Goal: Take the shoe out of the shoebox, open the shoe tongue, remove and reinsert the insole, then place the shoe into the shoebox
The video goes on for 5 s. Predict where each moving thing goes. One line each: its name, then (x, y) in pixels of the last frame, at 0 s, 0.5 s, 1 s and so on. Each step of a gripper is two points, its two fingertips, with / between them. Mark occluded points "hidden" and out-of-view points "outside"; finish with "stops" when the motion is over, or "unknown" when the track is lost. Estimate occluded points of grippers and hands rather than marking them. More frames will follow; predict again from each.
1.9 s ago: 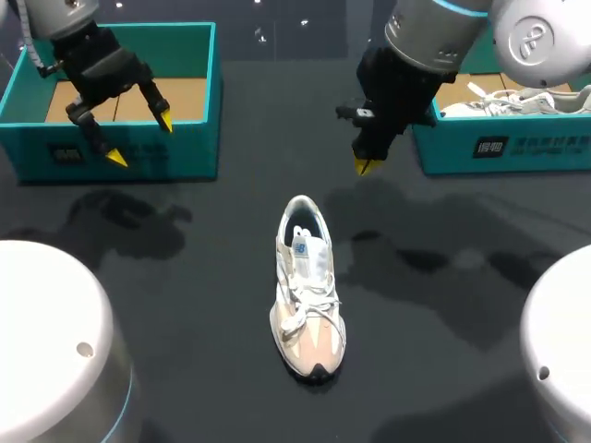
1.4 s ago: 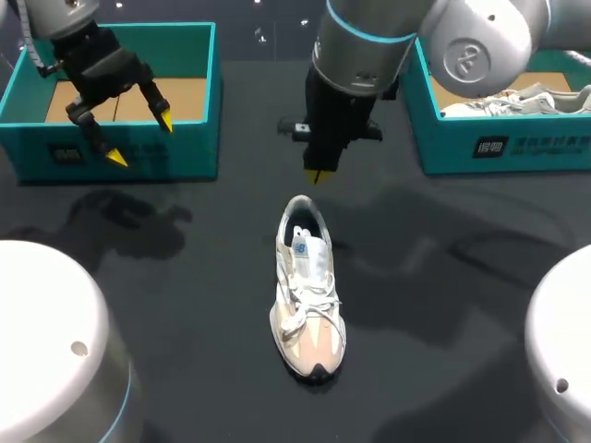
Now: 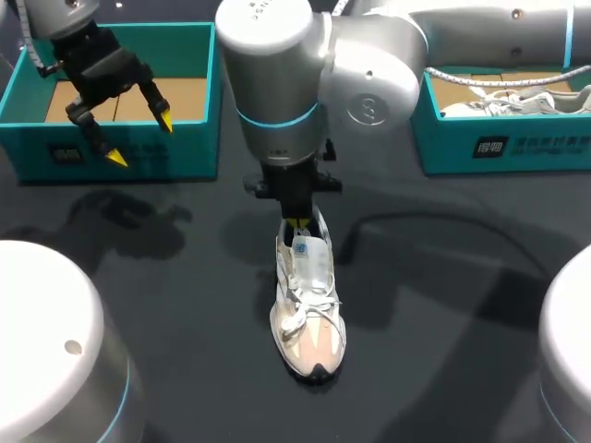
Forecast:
robot's right gripper: (298, 226)/(298, 226) (305, 241)/(305, 241) (295, 233)/(295, 233) (297, 240)/(297, 240) (294, 242)/(294, 242) (301, 239)/(301, 239) (297, 254)/(297, 254) (291, 243)/(291, 243) (291, 244)/(302, 242) (276, 252)/(315, 245) (271, 252)/(321, 246)

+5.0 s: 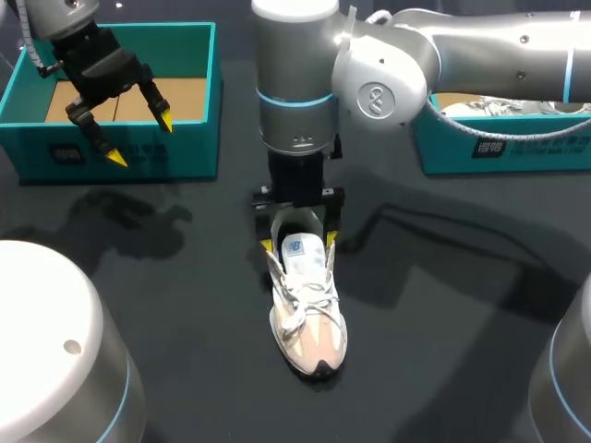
robot's right gripper: (271, 252)/(321, 246) (274, 252)/(318, 246) (274, 253)/(325, 247) (274, 247)/(325, 242) (277, 248)/(324, 245) (293, 265)/(315, 264) (300, 268)/(312, 268) (307, 261)/(314, 260) (299, 254)/(312, 252) (296, 244)/(315, 239) (267, 227)/(308, 195)

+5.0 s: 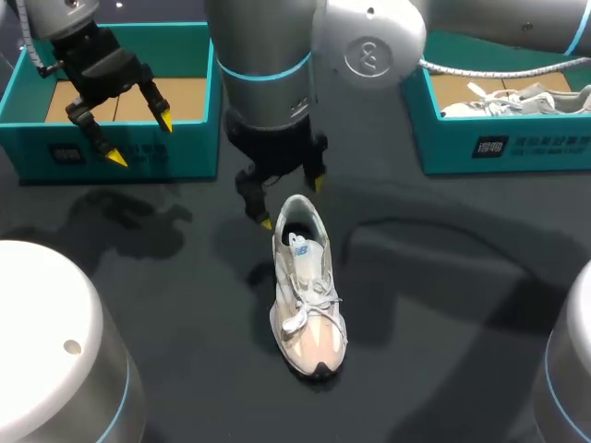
white and peach sneaker: (307, 290) (307, 290) (307, 290) (307, 290) (307, 290) (307, 290) (307, 290) (307, 291) (307, 292) (319, 277) (338, 236)
robot's right gripper: (267, 227)/(308, 195) (277, 226)/(303, 183) (275, 221)/(283, 175) (285, 228)/(290, 185) (294, 229)/(295, 187) (299, 224)/(298, 196) (299, 228)/(298, 201) (299, 231)/(298, 206) (298, 226)/(297, 218) (303, 212)/(303, 205) (343, 158)/(343, 151)

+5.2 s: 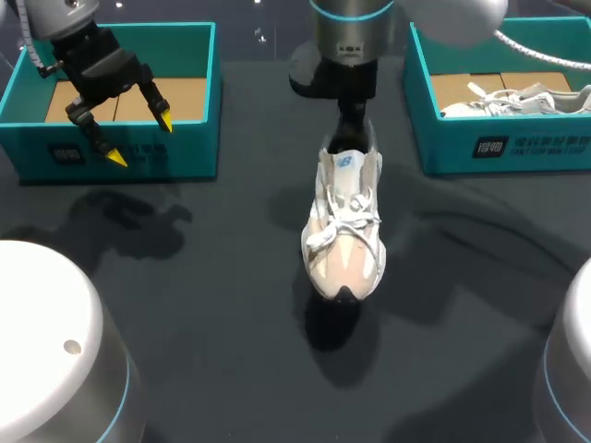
white and peach sneaker: (345, 216) (362, 214) (408, 167) (471, 126) (500, 104) (526, 84) (556, 61) (585, 39) (589, 30) (570, 32) (554, 13)
robot's right gripper: (352, 135)/(353, 128) (368, 133)/(369, 126) (408, 90)/(409, 82) (474, 52)/(474, 44) (484, 52)/(485, 44) (545, 10)/(545, 2) outside outside outside outside outside

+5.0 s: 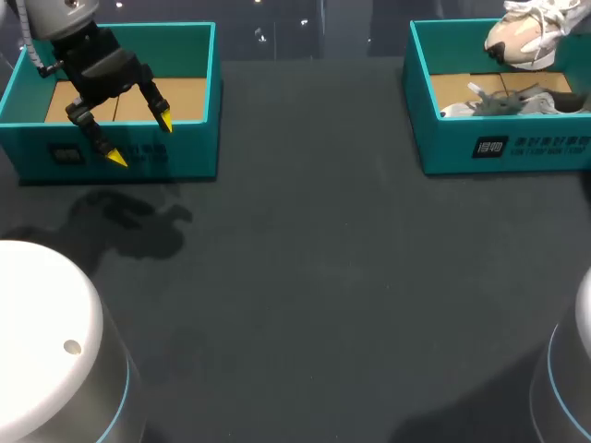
white and peach sneaker: (554, 13) (537, 6) (527, 16) (521, 27) (519, 36) (517, 42) (515, 49) (512, 54) (507, 59) (505, 66) (503, 70)
robot's right gripper: outside outside outside outside outside (589, 35)/outside (585, 41)/outside (577, 48)/(585, 46) (571, 53)/(578, 52) (568, 63)/(576, 62) (565, 71)/(572, 69)

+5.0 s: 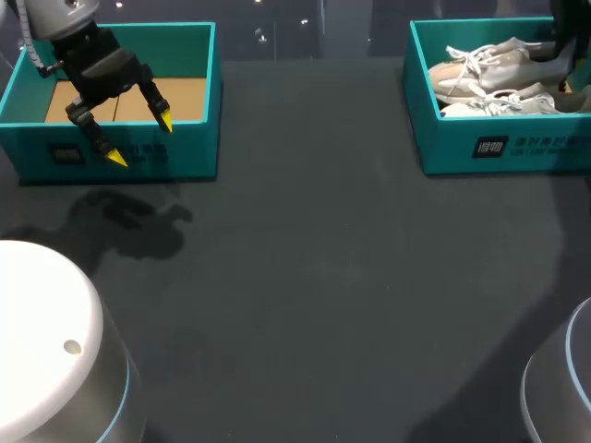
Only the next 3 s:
robot's left gripper: (164, 134)/(126, 165) (164, 134)/(126, 165) (164, 134)/(126, 165) (164, 134)/(126, 165) (164, 134)/(126, 165) (164, 112)/(130, 146) (144, 94)/(129, 133)
robot's right gripper: (565, 71)/(572, 69) (561, 79)/(569, 78) (558, 83)/(567, 82) (555, 81)/(566, 79) (538, 79)/(573, 75) (533, 57)/(576, 55) (528, 43)/(573, 40)

